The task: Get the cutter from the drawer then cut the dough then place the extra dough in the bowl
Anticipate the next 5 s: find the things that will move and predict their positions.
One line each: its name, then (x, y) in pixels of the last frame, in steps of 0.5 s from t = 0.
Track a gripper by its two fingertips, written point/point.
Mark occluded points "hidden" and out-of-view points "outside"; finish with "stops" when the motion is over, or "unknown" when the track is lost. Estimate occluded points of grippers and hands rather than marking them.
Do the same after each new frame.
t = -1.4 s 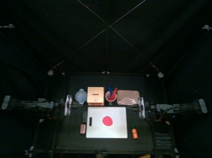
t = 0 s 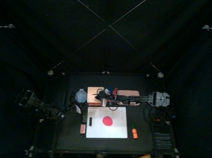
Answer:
wooden drawer with red front: (95, 99) (95, 99) (95, 99) (95, 99) (95, 99) (95, 99) (95, 99) (95, 100) (95, 101) (95, 102) (95, 104)
left gripper: (86, 106)/(84, 104) (92, 107)/(90, 105) (95, 108)/(93, 107) (97, 107)/(94, 105) (98, 106)/(95, 104) (98, 105)/(95, 104) (97, 105)/(95, 104) (97, 106)/(95, 105) (97, 108)/(95, 107) (97, 110)/(95, 109) (97, 112)/(96, 111)

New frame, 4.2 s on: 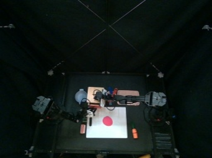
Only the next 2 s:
left gripper: (96, 109)/(95, 108) (97, 110)/(95, 110) (97, 112)/(96, 111) stops

